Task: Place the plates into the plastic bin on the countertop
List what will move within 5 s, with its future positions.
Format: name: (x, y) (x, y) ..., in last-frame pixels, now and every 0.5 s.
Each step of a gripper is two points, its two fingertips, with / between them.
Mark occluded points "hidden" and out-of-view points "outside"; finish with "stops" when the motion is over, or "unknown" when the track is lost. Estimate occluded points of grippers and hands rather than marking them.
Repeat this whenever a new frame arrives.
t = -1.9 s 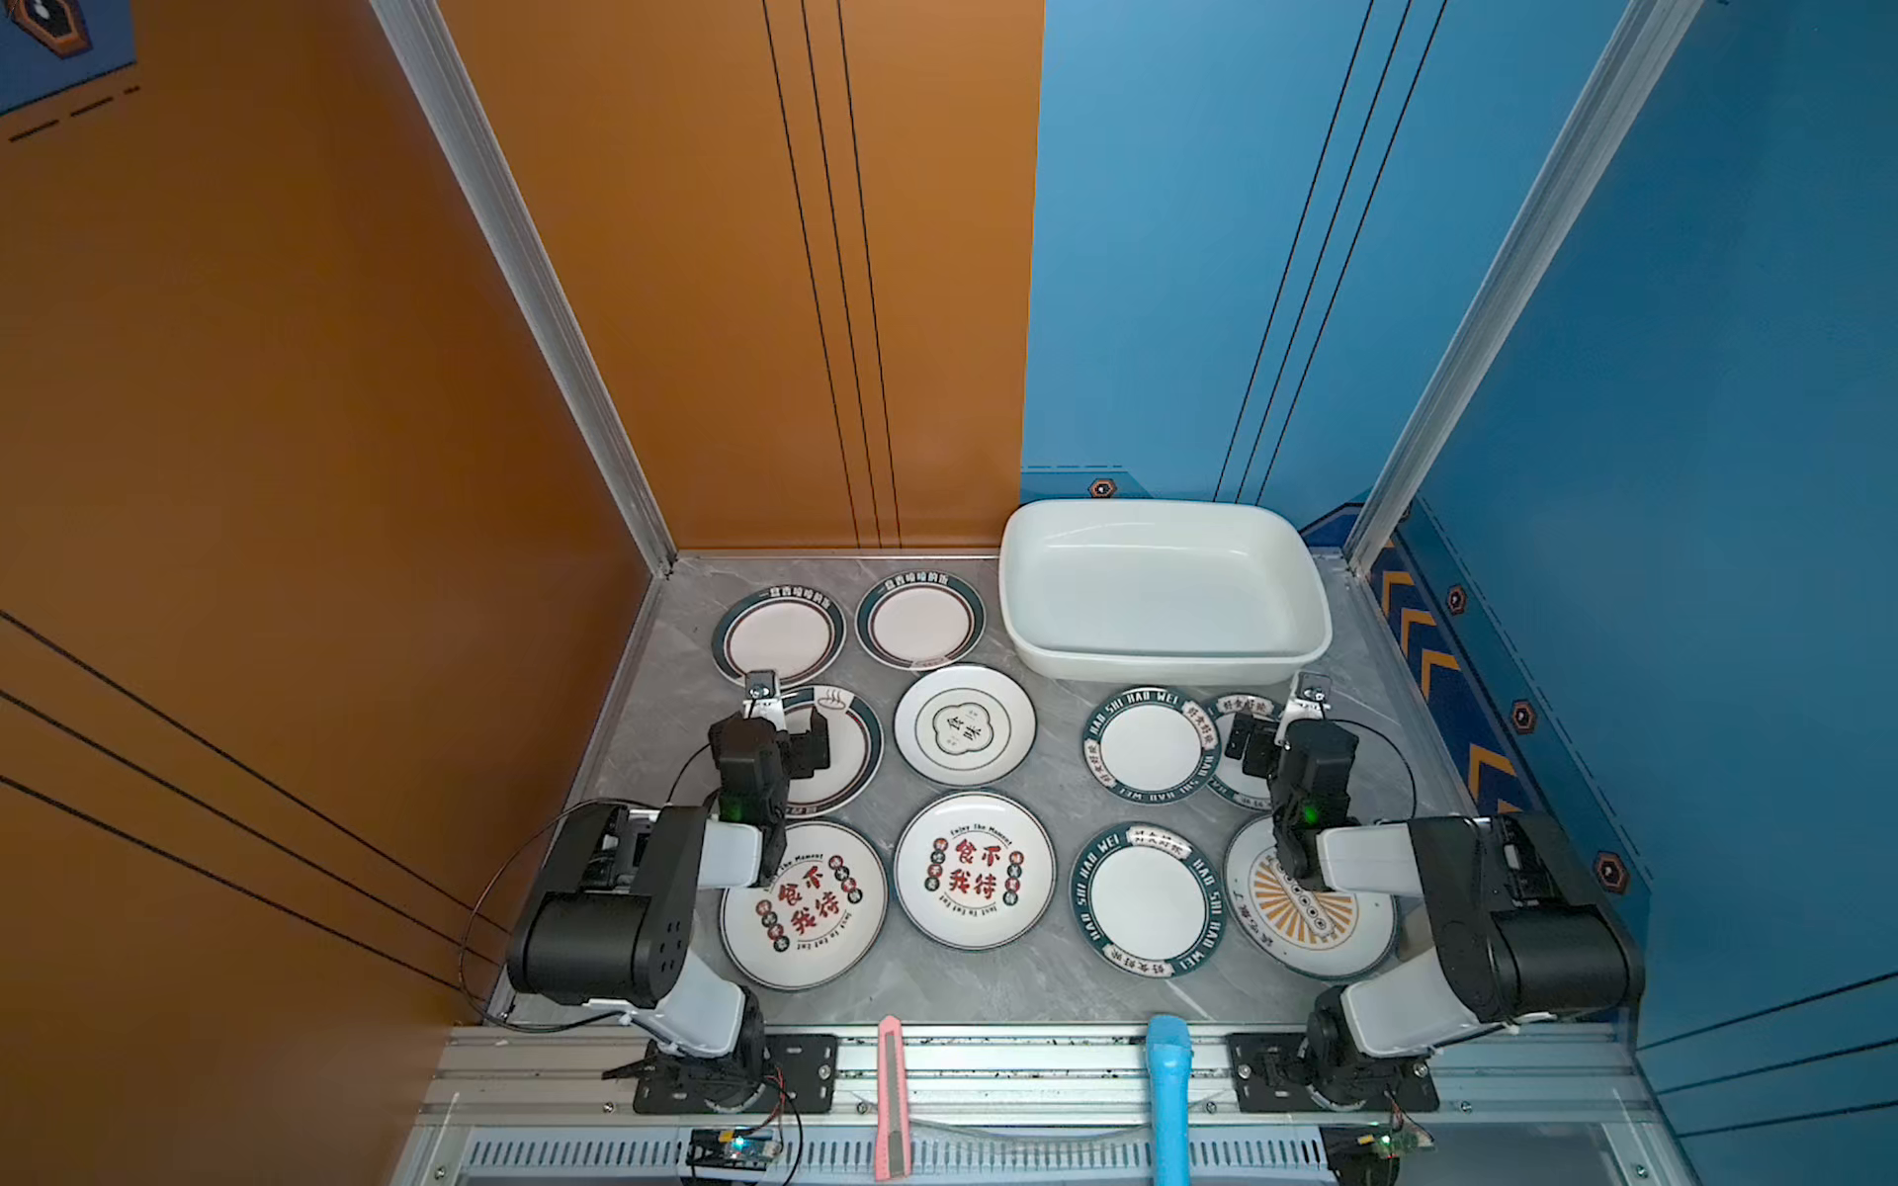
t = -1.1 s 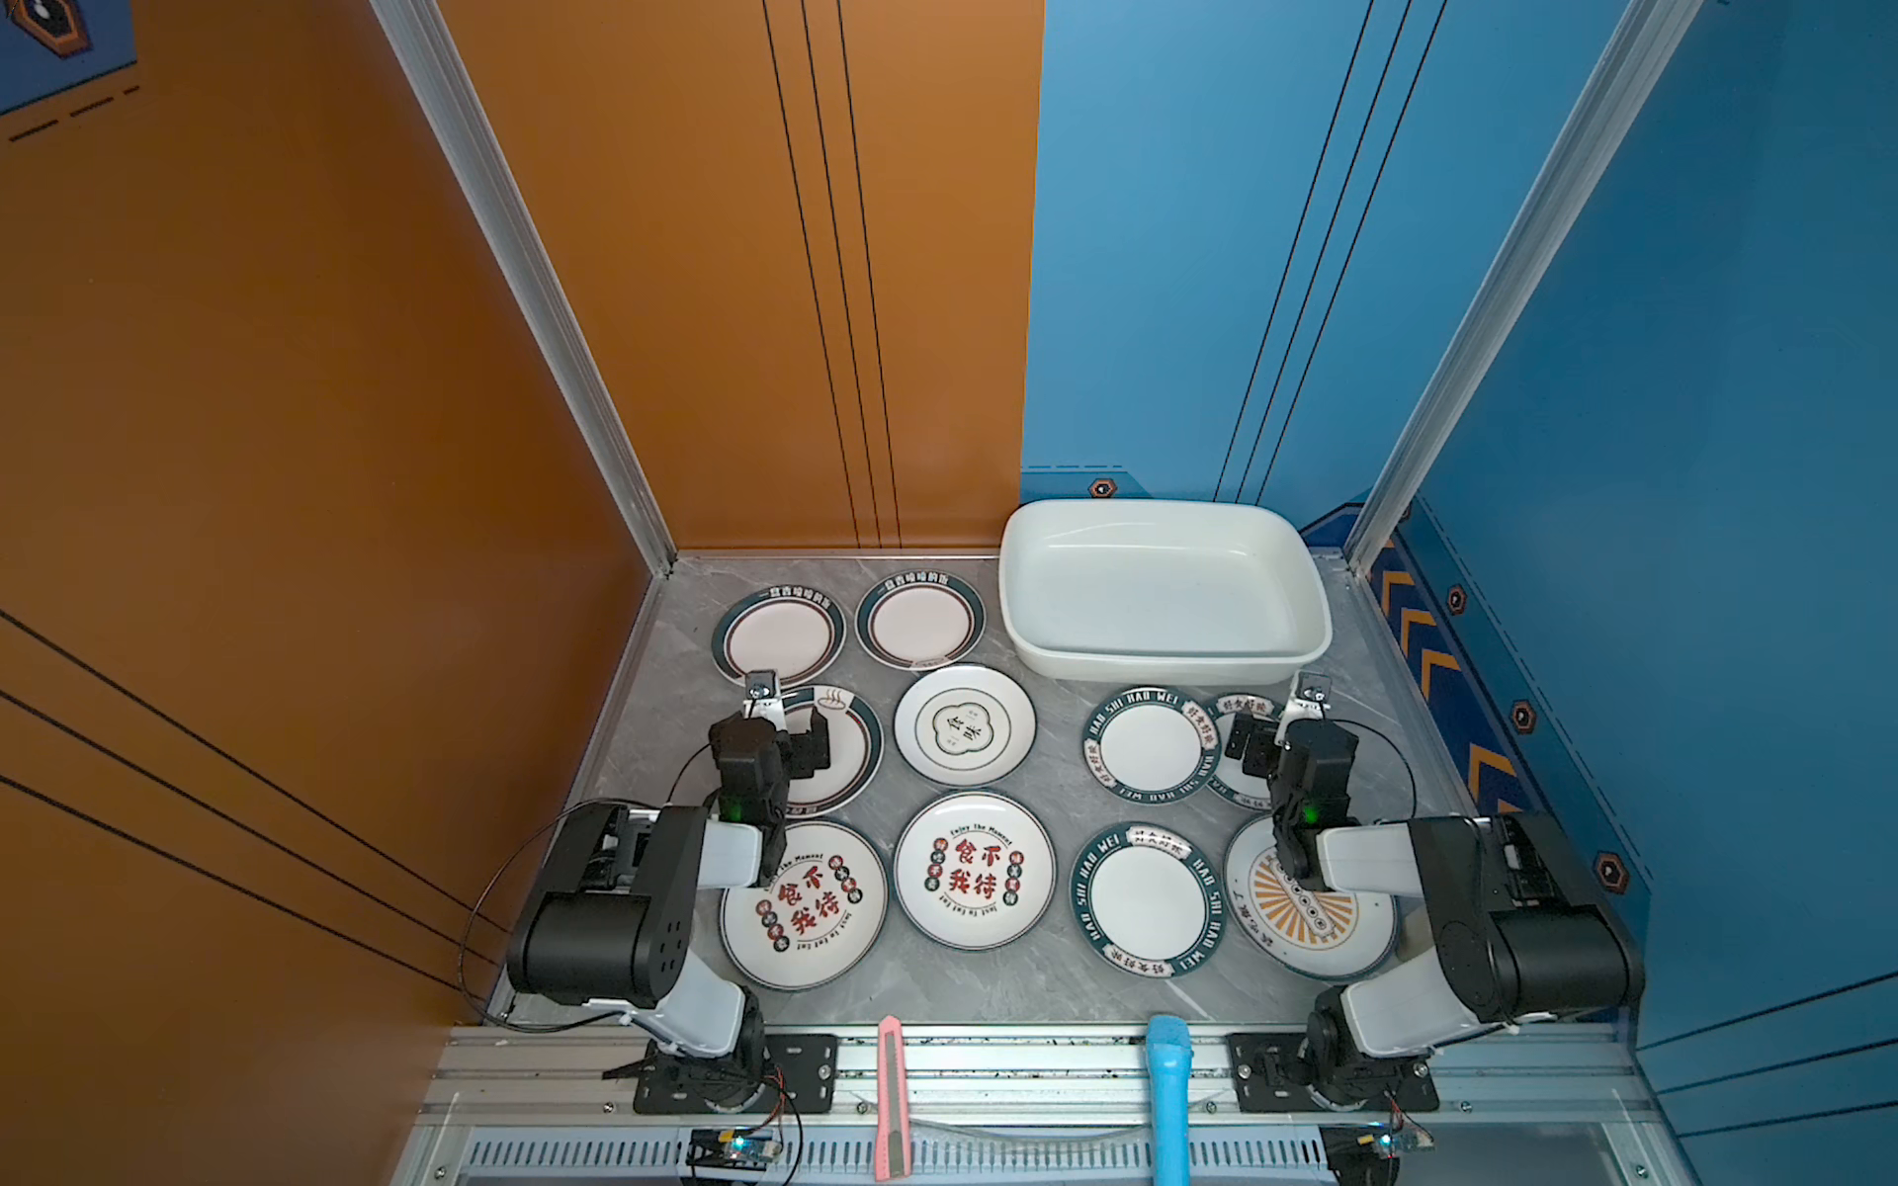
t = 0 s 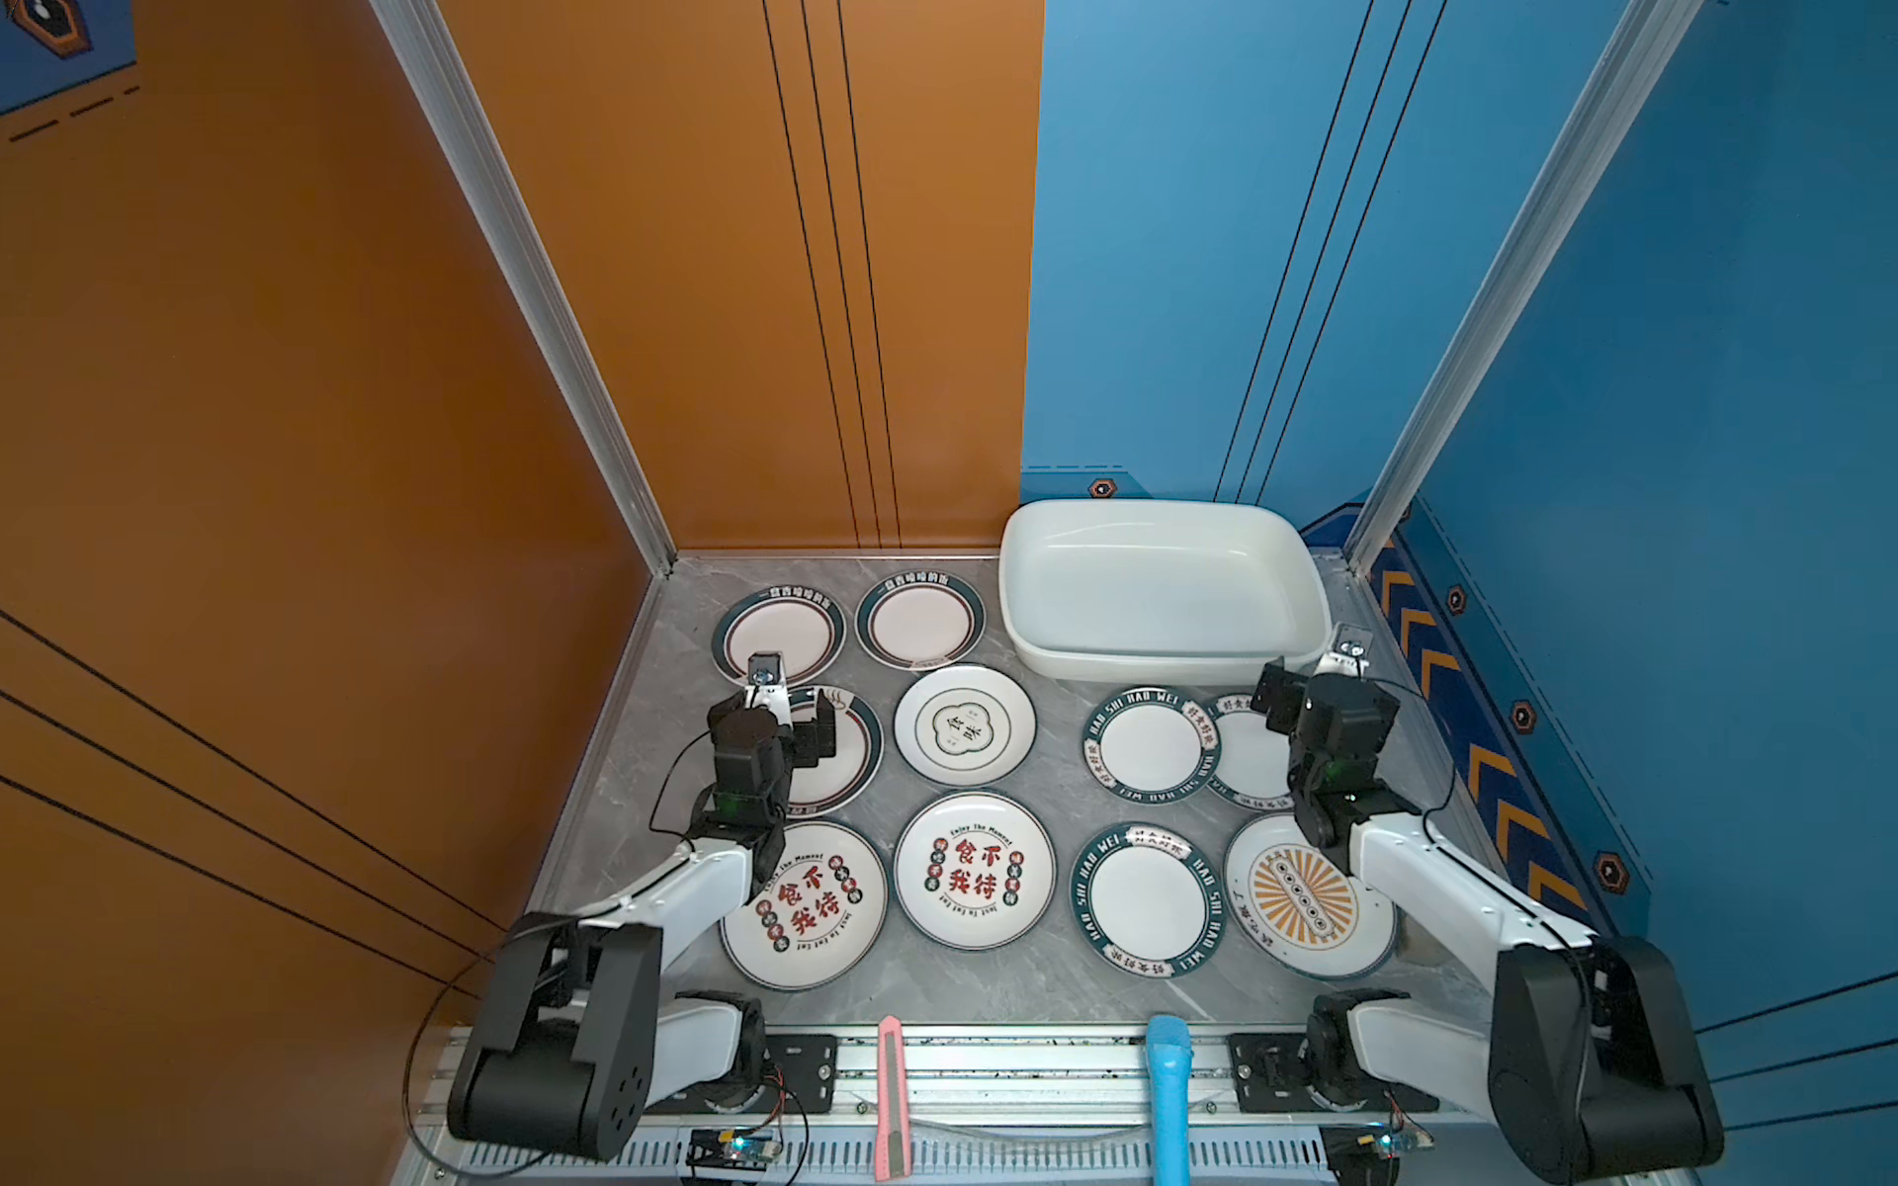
green and red rimmed plate: (807, 750) (807, 750) (807, 750) (807, 750) (807, 750) (807, 750) (807, 750) (808, 748) (813, 744) (835, 731) (883, 705)
robot's left gripper: (745, 695)/(820, 694) (720, 666)/(805, 661) (704, 718)/(775, 680) (716, 760)/(773, 707) (730, 798)/(773, 742) (728, 820)/(763, 767) (736, 789)/(758, 754) (748, 779)/(759, 762) (758, 773)/(761, 768) (757, 775)/(759, 771) (795, 750)/(796, 747)
robot's right gripper: (1281, 662)/(1362, 685) (1326, 610)/(1411, 650) (1329, 605)/(1412, 653) (1255, 618)/(1328, 657) (1209, 596)/(1272, 631) (1206, 596)/(1266, 631) (1204, 603)/(1260, 635) (1204, 603)/(1259, 635) (1196, 606)/(1250, 637) (1171, 606)/(1223, 636) (1086, 605)/(1131, 629)

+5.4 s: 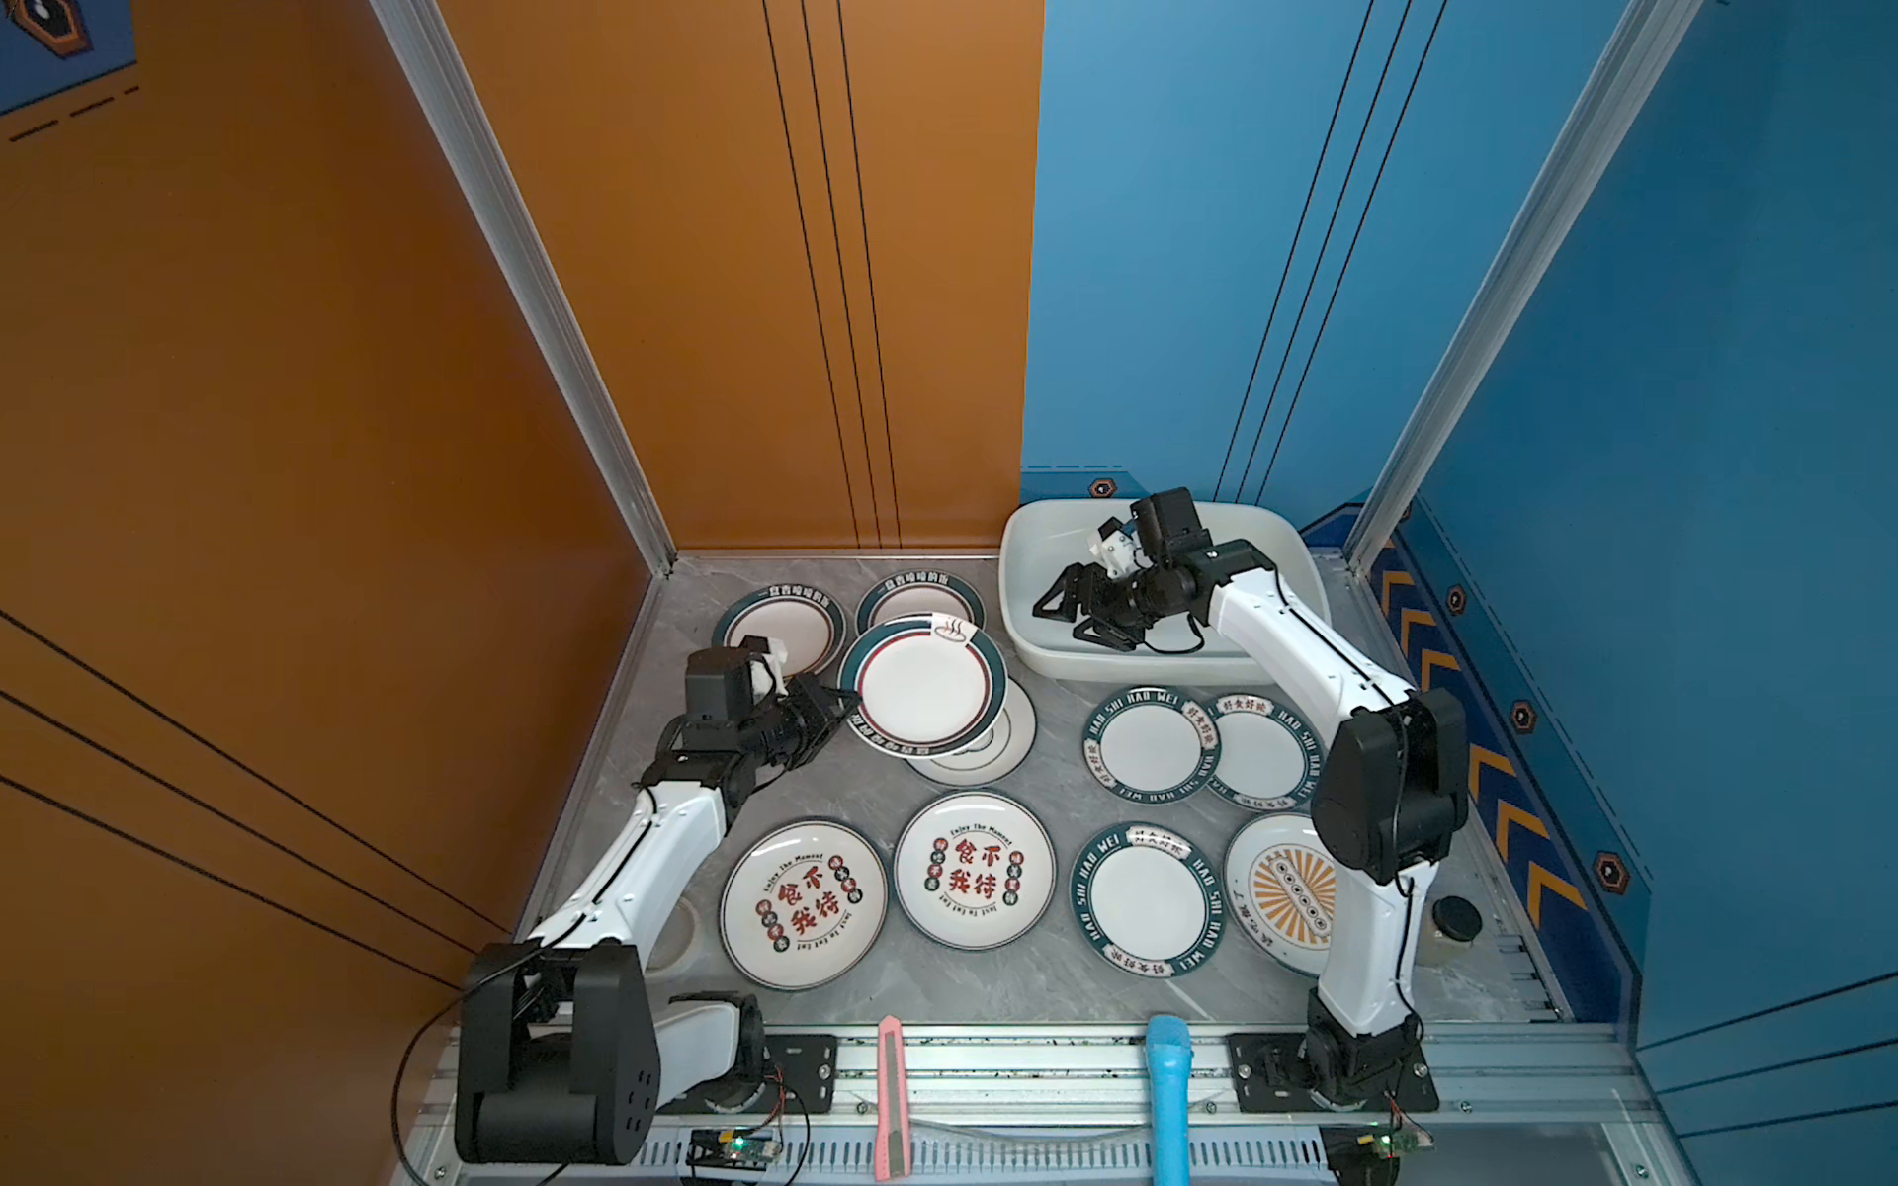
green and red rimmed plate: (922, 685) (950, 662) (971, 649) (984, 637) (1032, 600) (1080, 572) stops
robot's left gripper: (856, 700)/(858, 697) (893, 681)/(895, 679) (910, 667)/(912, 665) (920, 653)/(922, 650) (906, 678)/(947, 642) (864, 697)/(907, 657) (862, 725)/(909, 685) (859, 729)/(908, 689) (858, 734)/(908, 695) (860, 742)/(907, 705) (870, 765)/(911, 729)
robot's right gripper: (1036, 611)/(1073, 632) (1022, 623)/(1051, 641) (1016, 640)/(1029, 649) (1031, 637)/(1034, 639) (1083, 586)/(1085, 588) (1130, 575)/(1133, 577) (1129, 593)/(1131, 595) (1126, 594)/(1127, 597) (1115, 599)/(1128, 619) (1131, 588)/(1150, 612) (1183, 542)/(1208, 565)

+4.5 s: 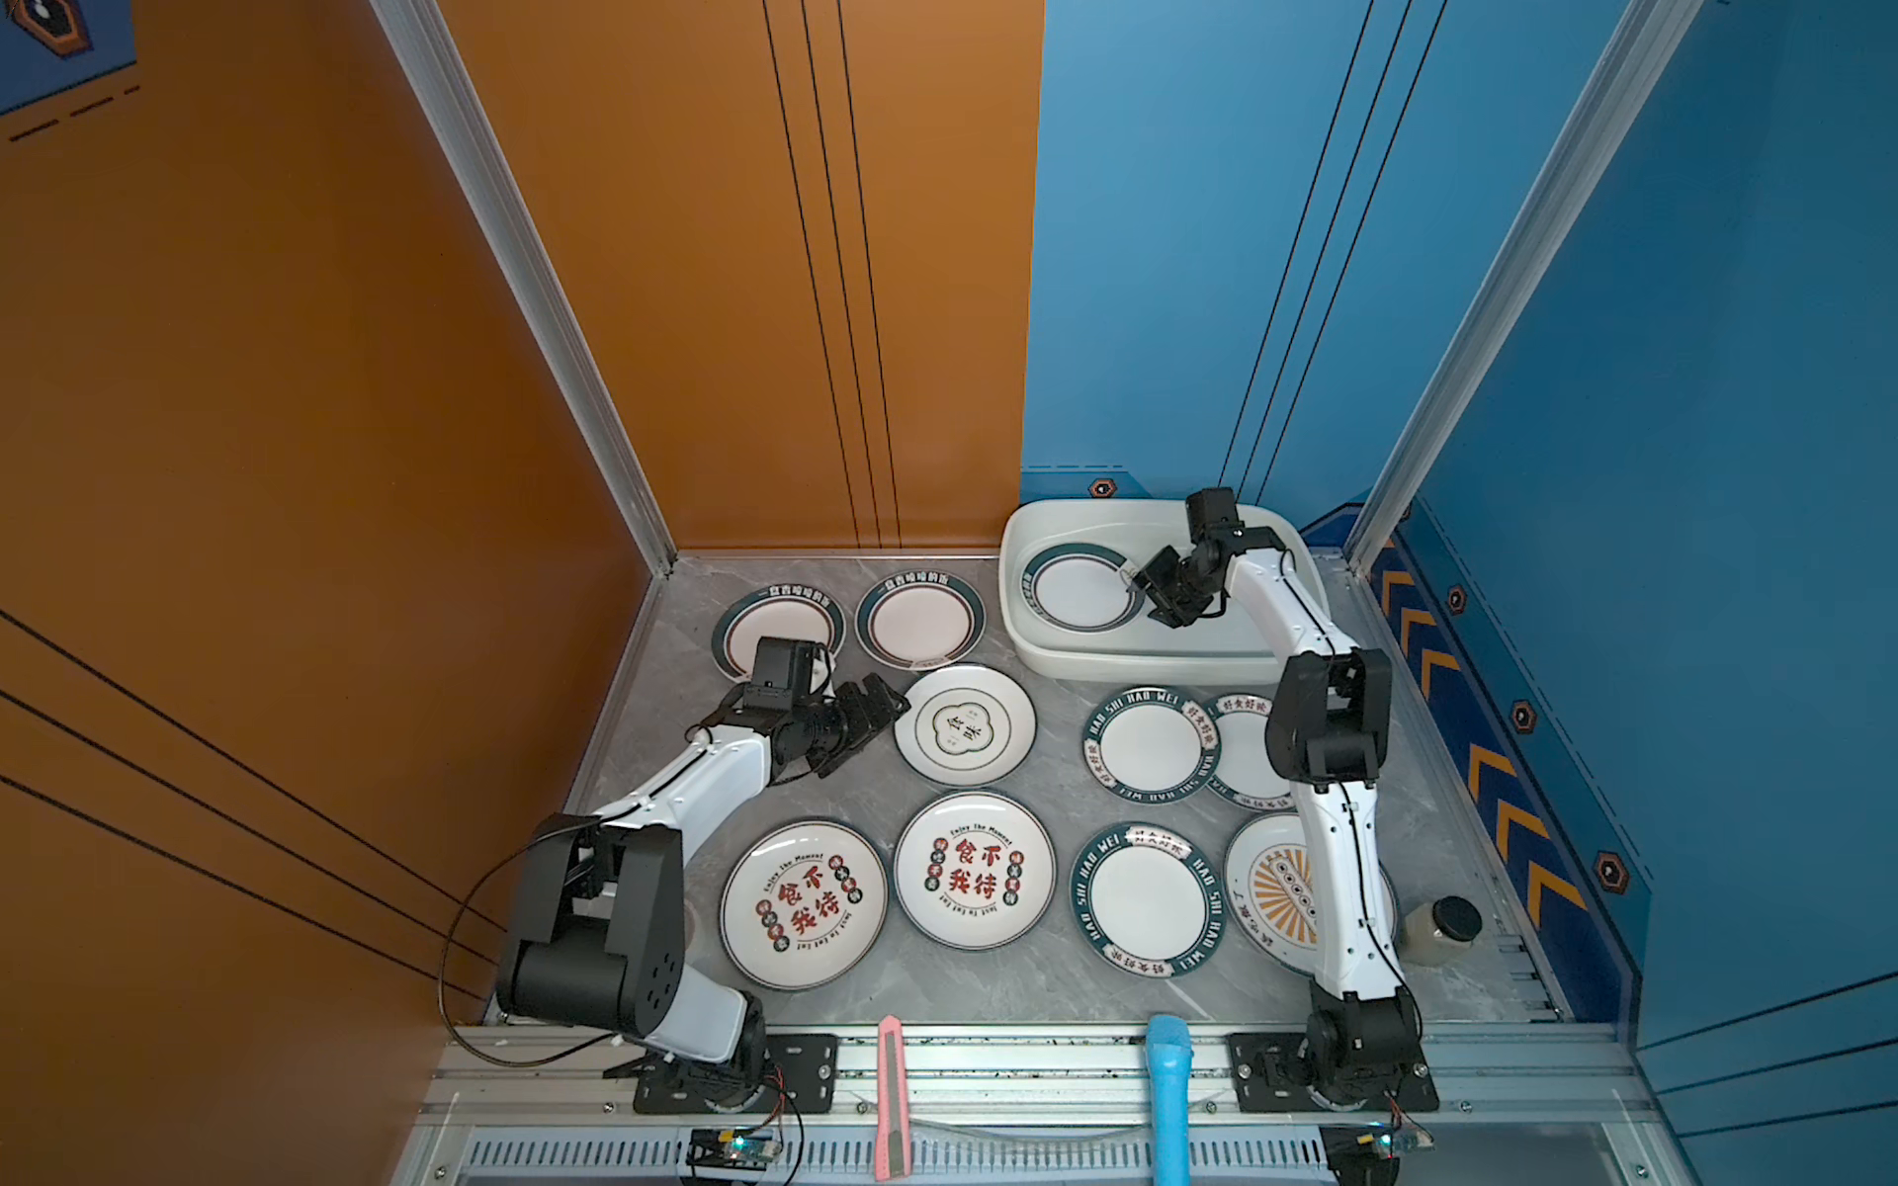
white plate with thin dark rim: (964, 723) (964, 723) (965, 724) (970, 725) (975, 726) (978, 728) (966, 714) (952, 698) (951, 690) (952, 683) (952, 669)
robot's left gripper: (860, 742)/(907, 705) (870, 765)/(911, 729) (894, 757)/(923, 732) (911, 751)/(926, 739) (921, 751)/(925, 747) (924, 745)/(926, 743) (912, 735)/(915, 733) (886, 717)/(888, 714) (886, 715)/(888, 713) (889, 708)/(891, 705) (892, 689)/(894, 686)
robot's right gripper: (1131, 588)/(1150, 612) (1183, 542)/(1208, 565) (1203, 593)/(1227, 613) (1207, 614)/(1230, 633) (1207, 618)/(1230, 637) (1199, 627)/(1225, 648) (1140, 611)/(1177, 640) (1068, 638)/(1102, 662) (1028, 640)/(1055, 660) (999, 662)/(1015, 673) (1001, 662)/(1006, 665)

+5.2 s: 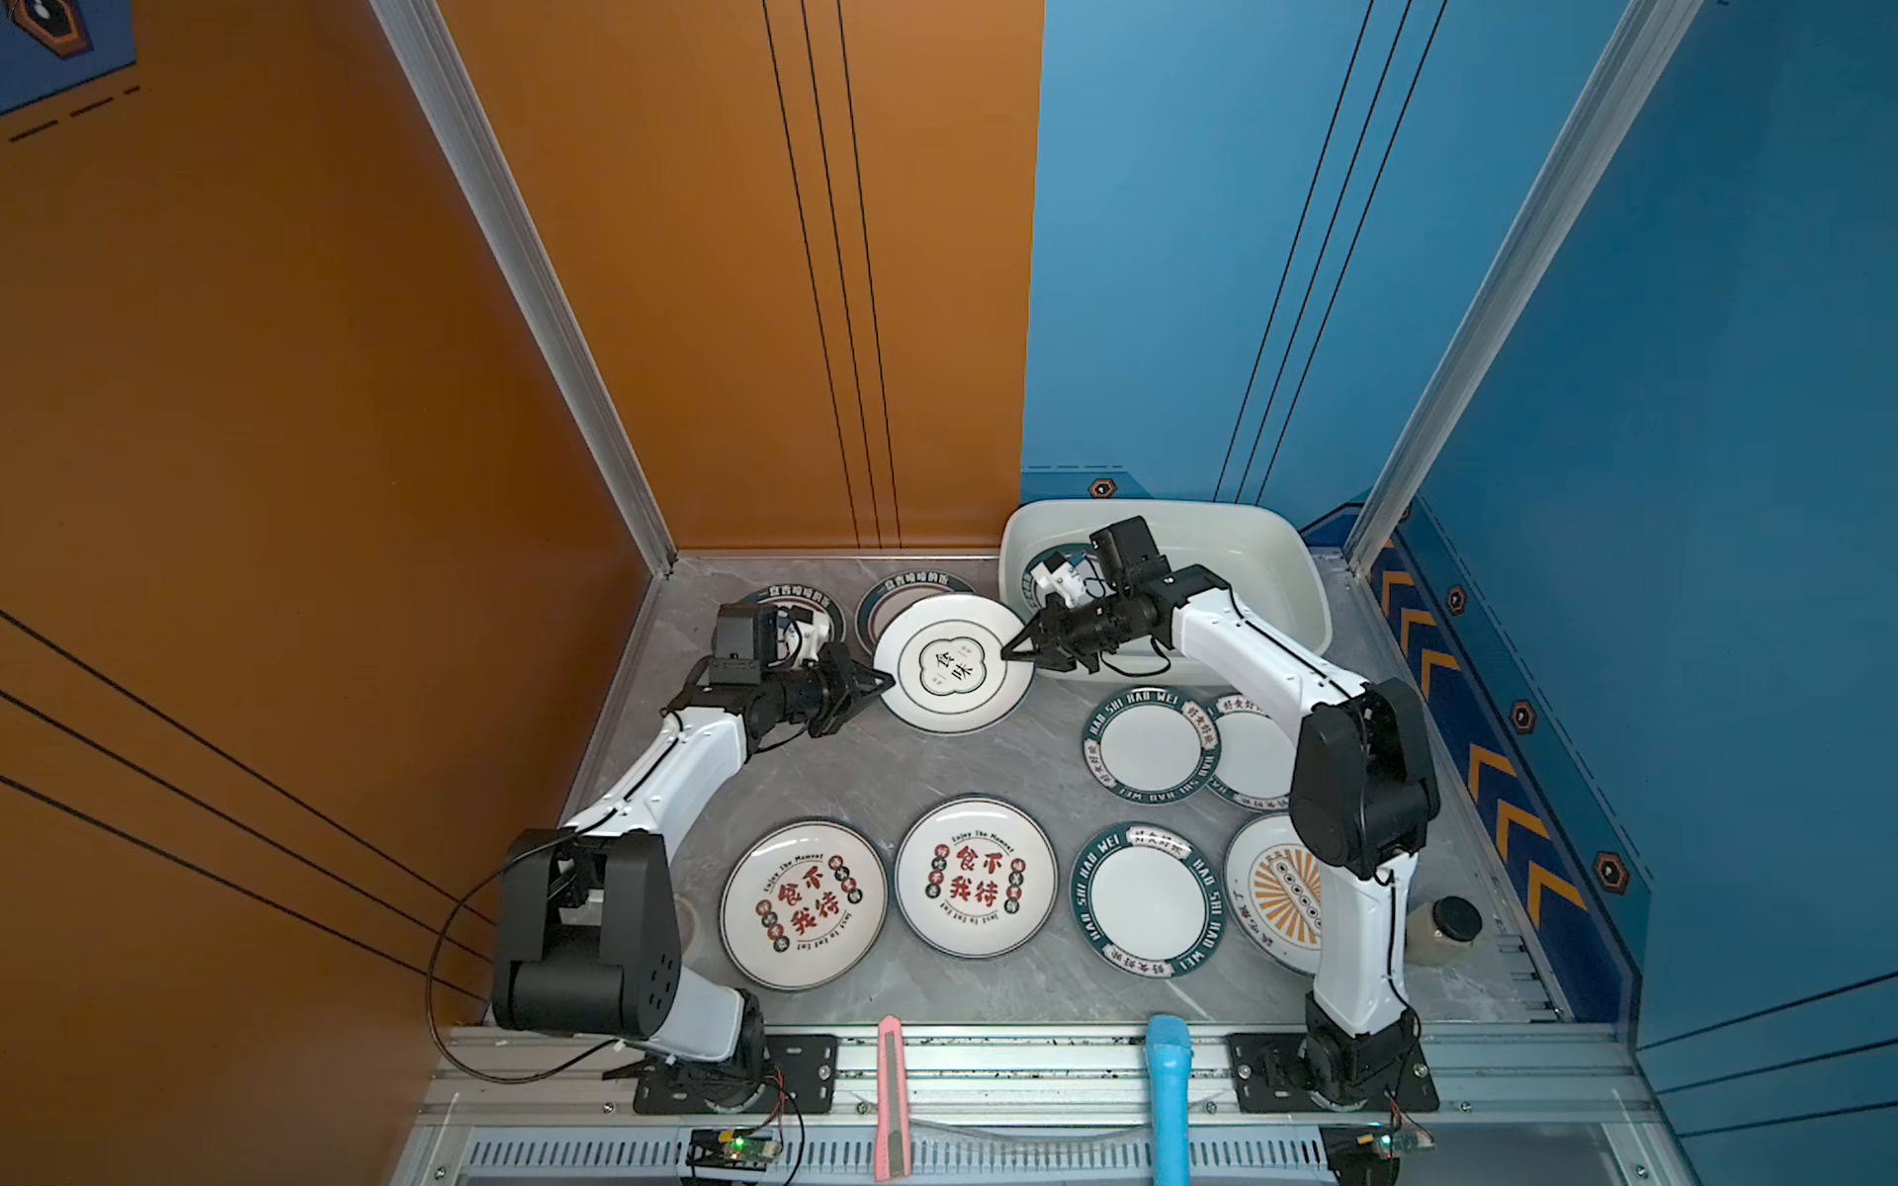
white plate with thin dark rim: (952, 661) (970, 623) (1075, 559) (1099, 563) (1100, 580) stops
robot's left gripper: (892, 684)/(894, 681) (887, 686)/(905, 663) (844, 687)/(874, 642) (832, 707)/(861, 657) (831, 706)/(858, 655) (828, 706)/(854, 655) (829, 709)/(854, 658) (830, 722)/(855, 671) (834, 725)/(858, 675) (858, 726)/(879, 675) (878, 702)/(895, 662)
robot's right gripper: (1002, 657)/(1005, 659) (1023, 617)/(1025, 619) (1122, 564)/(1125, 567) (1140, 574)/(1142, 576) (1139, 591)/(1141, 593) (1135, 592)/(1139, 597) (1124, 603)/(1139, 620) (1129, 613)/(1150, 633) (1155, 548)/(1178, 568) (1184, 586)/(1212, 606) (1210, 606)/(1240, 627)

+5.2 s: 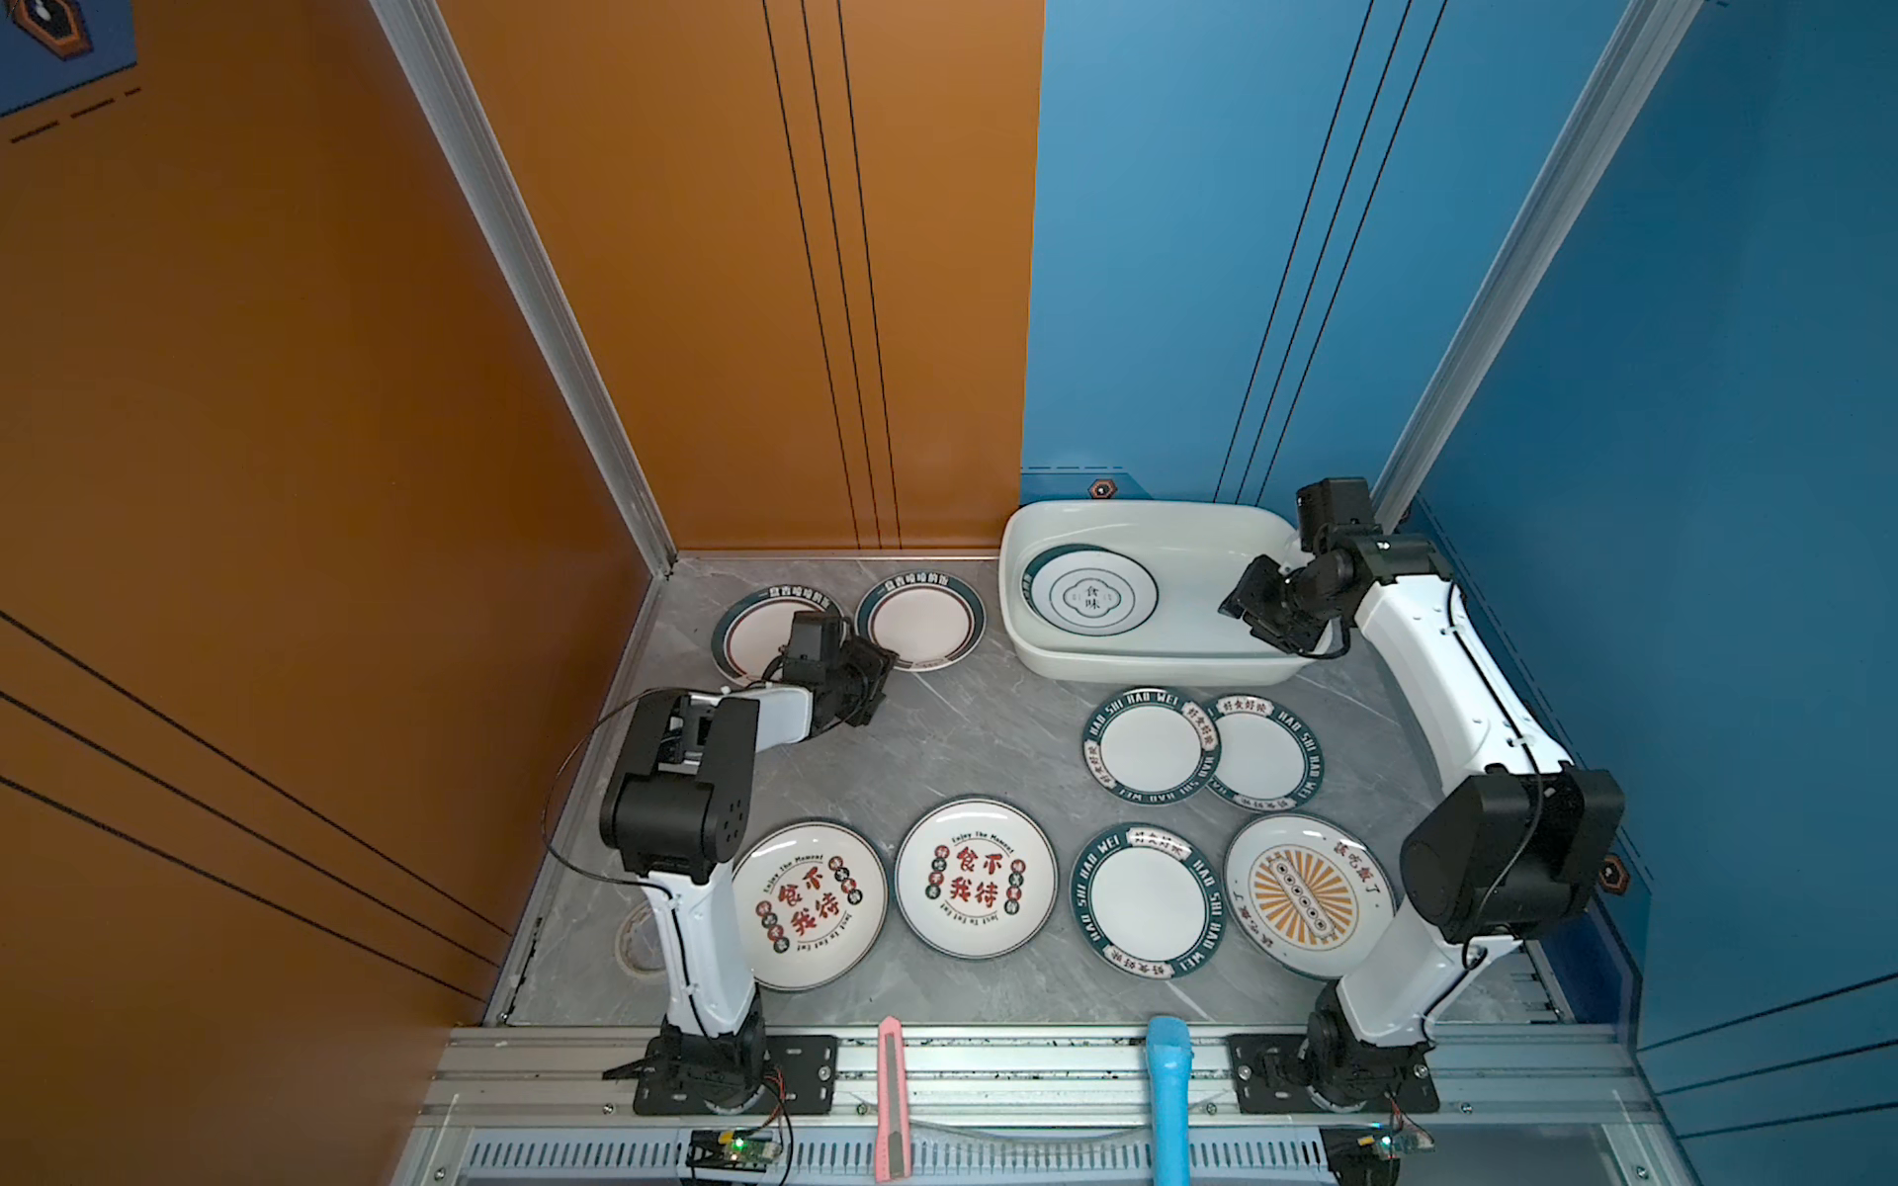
green and red rimmed plate: (919, 620) (919, 620) (920, 619) (922, 619) (921, 611) (929, 610) (954, 653) (976, 679) (992, 678) stops
robot's left gripper: (882, 691)/(898, 654) (892, 676)/(901, 655) (896, 665)/(899, 656) (895, 658)/(897, 655) (896, 654)/(897, 651) (884, 656)/(884, 652) (903, 691)/(904, 688) (920, 711)/(922, 709) (933, 712)/(934, 709) (935, 701)/(937, 698) (930, 693)/(936, 684)
robot's right gripper: (1222, 608)/(1252, 629) (1219, 605)/(1247, 627) (1214, 598)/(1242, 620) (1208, 594)/(1235, 616) (1193, 595)/(1221, 616) (1164, 586)/(1191, 606) (1092, 563)/(1117, 582) (1048, 590)/(1071, 608) (1043, 614)/(1064, 629) (1030, 642)/(1037, 647) (1034, 642)/(1037, 643)

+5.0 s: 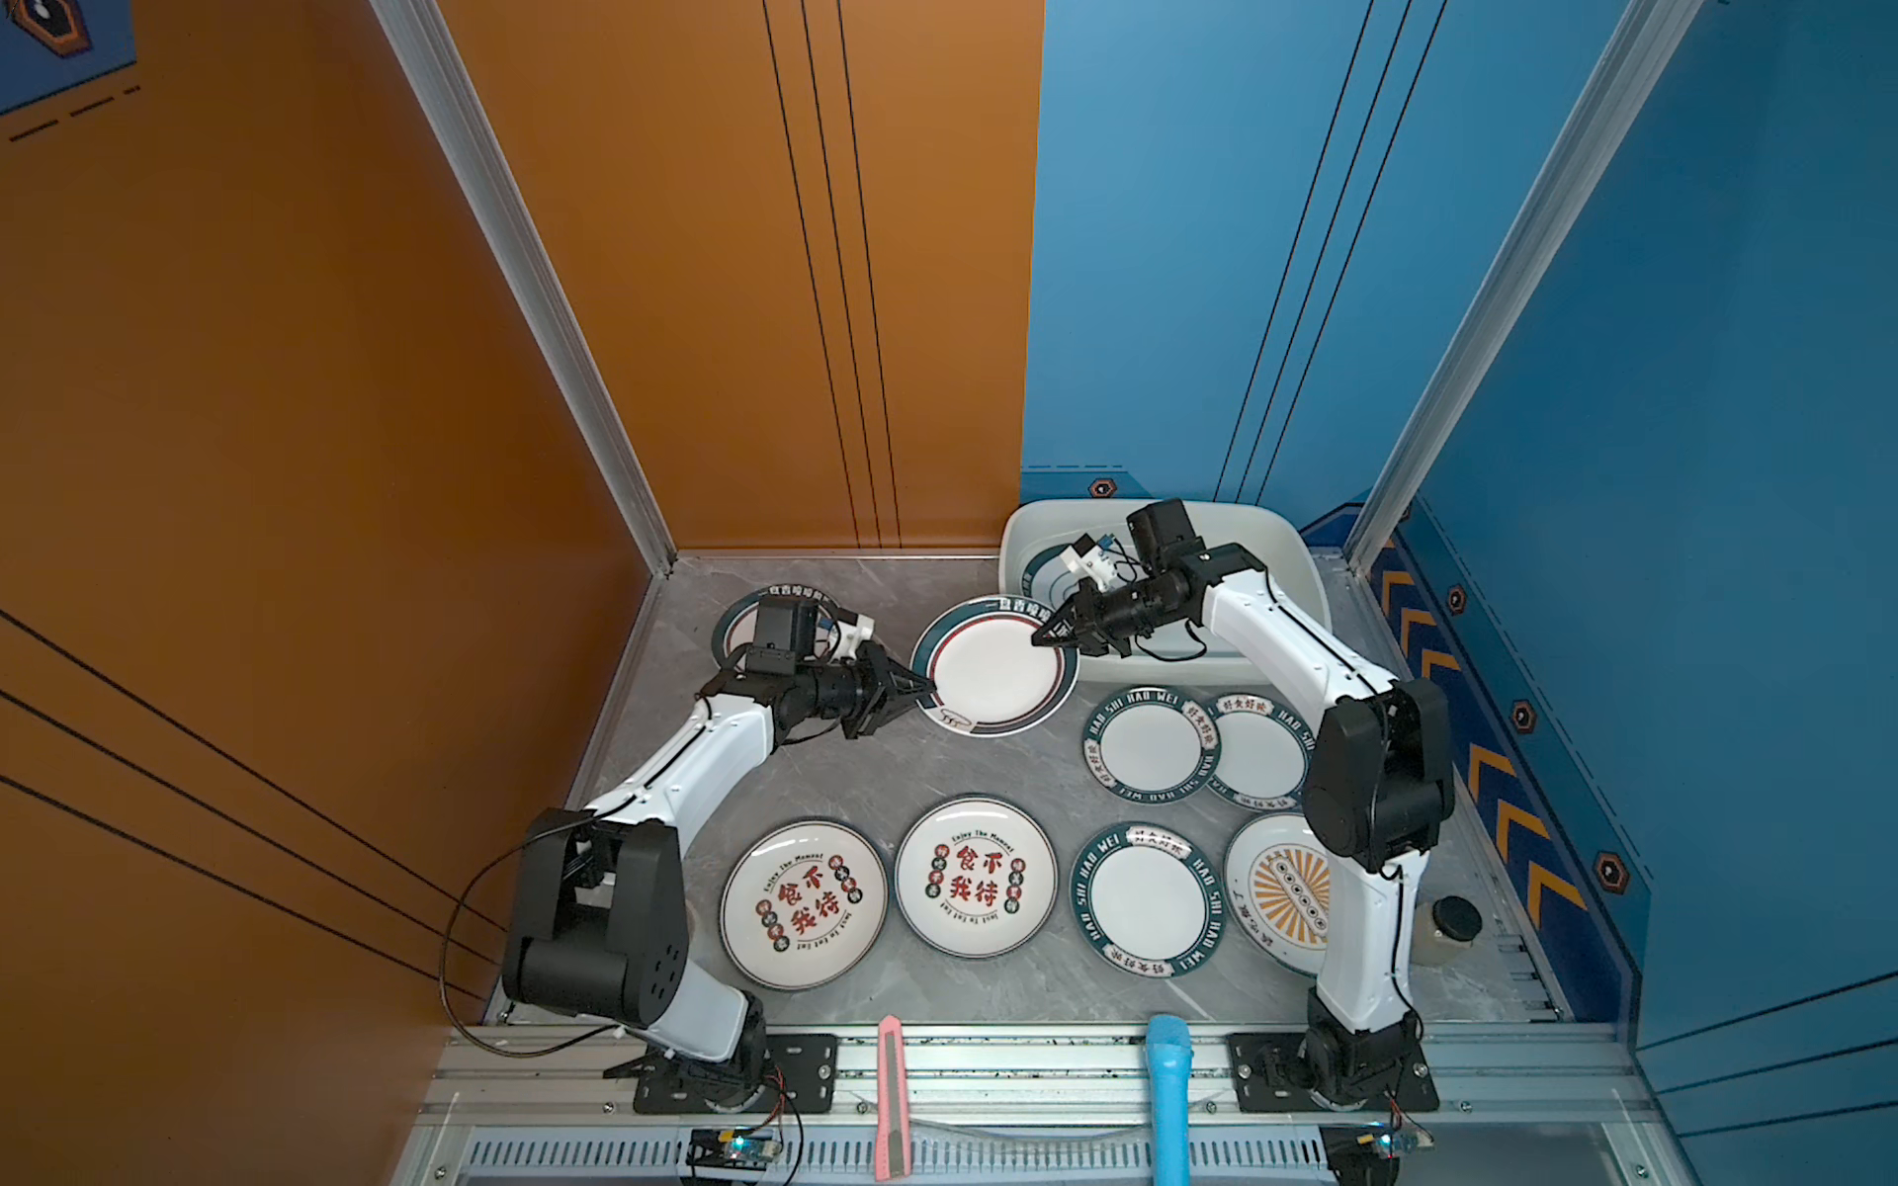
green and red rimmed plate: (993, 667) (1014, 643) (1062, 605) (1123, 568) (1120, 582) (1109, 590) (1098, 589) (1087, 586) stops
robot's left gripper: (931, 693)/(935, 686) (912, 700)/(947, 658) (861, 719)/(902, 675) (835, 732)/(871, 683) (831, 729)/(866, 681) (823, 729)/(858, 680) (819, 726)/(854, 678) (819, 726)/(852, 677) (809, 738)/(841, 688) (760, 740)/(785, 684) (750, 744)/(769, 688)
robot's right gripper: (1034, 642)/(1036, 643) (1055, 624)/(1058, 625) (1108, 595)/(1110, 597) (1174, 554)/(1176, 558) (1169, 581)/(1172, 584) (1154, 589)/(1156, 592) (1145, 580)/(1154, 593) (1151, 596)/(1164, 612) (1152, 602)/(1167, 619) (1173, 550)/(1189, 568) (1199, 589)/(1218, 608)

